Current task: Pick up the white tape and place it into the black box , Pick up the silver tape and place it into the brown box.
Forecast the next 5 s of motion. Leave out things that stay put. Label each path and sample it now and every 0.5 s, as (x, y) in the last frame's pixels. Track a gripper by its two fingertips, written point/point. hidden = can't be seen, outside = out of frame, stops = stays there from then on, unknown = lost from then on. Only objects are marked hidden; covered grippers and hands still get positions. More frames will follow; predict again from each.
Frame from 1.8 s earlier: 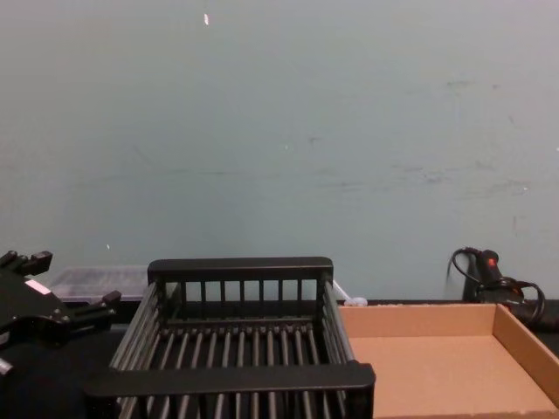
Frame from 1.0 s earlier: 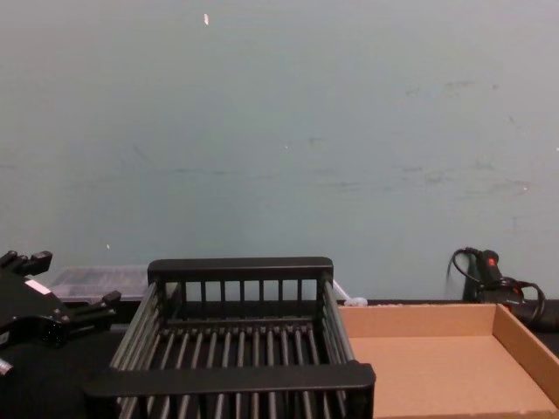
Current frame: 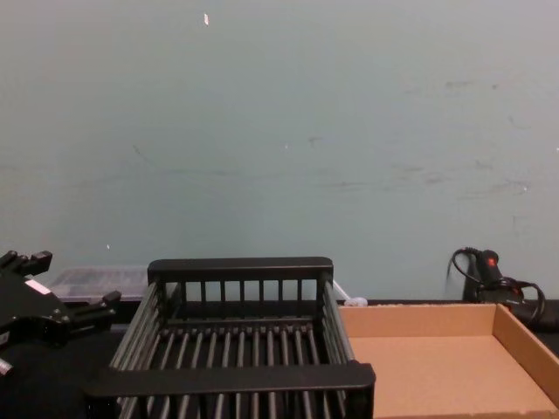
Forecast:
white tape roll: hidden hidden hidden hidden (557, 417) (557, 417) (557, 406) (533, 374) (475, 344) (417, 314) (361, 292)

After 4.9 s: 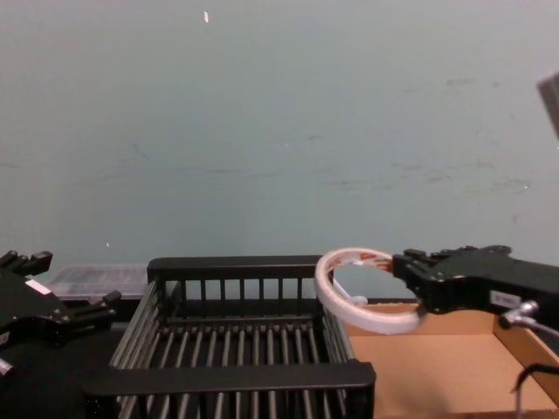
white tape roll: (371, 291) (324, 293) (292, 284) (269, 275) (270, 301) (267, 363) (266, 375) stops
right gripper: (395, 265)/(406, 258) (349, 269)/(360, 262) (317, 259)/(328, 252) (291, 250)/(302, 244) (290, 252)/(305, 243) (283, 255)/(311, 241) (271, 261)/(321, 236) (268, 263)/(328, 234) (278, 262)/(338, 235) (303, 268)/(366, 239) (361, 302)/(426, 270)

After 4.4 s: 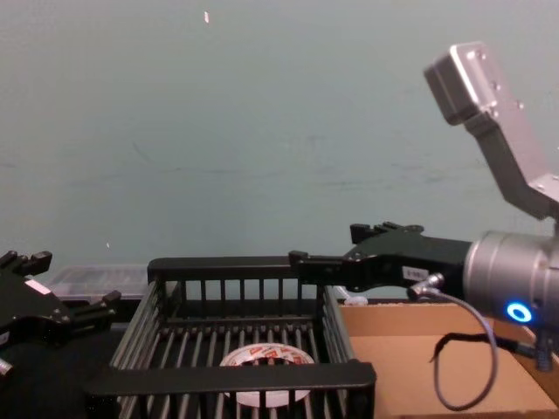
right gripper: (292, 261)/(354, 233) (349, 295)/(414, 264) (407, 329)/(474, 294) (448, 365)/(517, 325) outside outside outside outside outside outside outside

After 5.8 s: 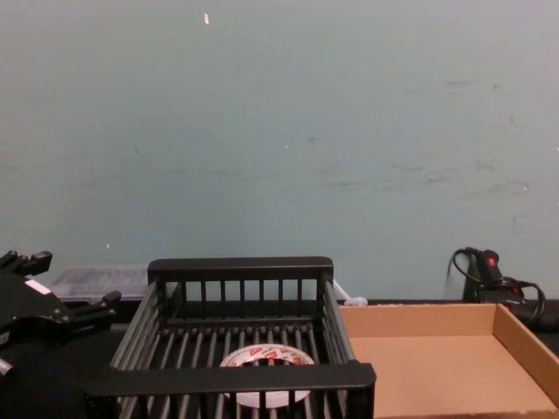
silver tape roll: hidden hidden (475, 409) (495, 384) (497, 357) (484, 345) (471, 338) (458, 332) (460, 351) (461, 378) (461, 378)
right gripper: outside outside (485, 399)/(502, 389) (506, 361)/(523, 352) (509, 334)/(522, 325) (495, 325)/(509, 318) (480, 319)/(495, 311) (466, 312)/(480, 305) (461, 314)/(487, 304) (449, 317)/(500, 302) (449, 320)/(515, 301)

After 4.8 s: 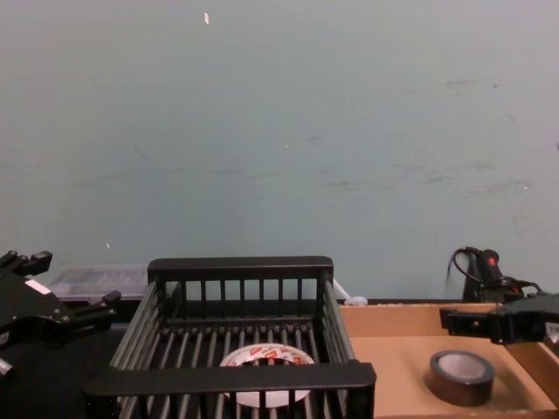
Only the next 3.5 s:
right gripper: (443, 319)/(507, 300) (458, 323)/(527, 303) (473, 327)/(547, 305) (485, 335)/(557, 313) (490, 344)/(557, 321) stops

